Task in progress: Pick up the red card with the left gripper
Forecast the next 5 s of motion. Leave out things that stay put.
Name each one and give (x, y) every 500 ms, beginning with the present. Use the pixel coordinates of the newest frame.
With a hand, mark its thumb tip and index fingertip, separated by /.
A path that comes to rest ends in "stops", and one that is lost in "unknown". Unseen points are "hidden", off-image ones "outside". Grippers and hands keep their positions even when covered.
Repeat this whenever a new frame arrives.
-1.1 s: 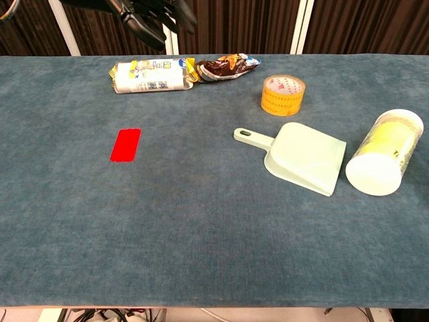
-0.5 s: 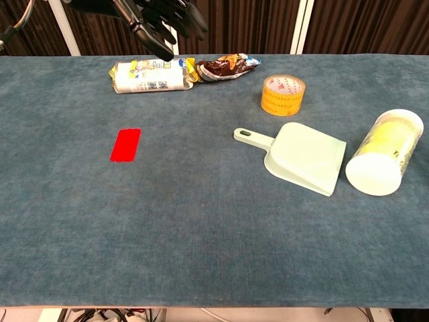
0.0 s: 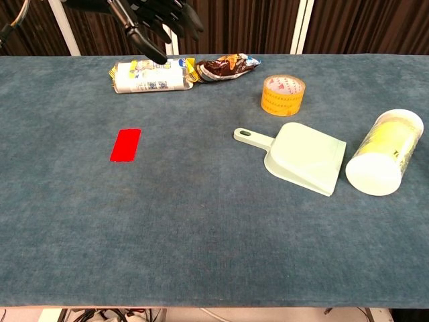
red card: (126, 145) (126, 145) (126, 145) (126, 145) (126, 145) (126, 145) (126, 145) (126, 145) (125, 146) (124, 146) (117, 143)
left robot hand: (163, 62)/(201, 30) (106, 73)/(142, 38) (99, 104)/(117, 86) (119, 120)/(130, 109) (128, 129)/(137, 123) (132, 133)/(139, 128) (133, 133)/(139, 128) (133, 133)/(137, 129) (129, 132)/(133, 129) (122, 130)/(127, 127) (98, 125)/(104, 123)

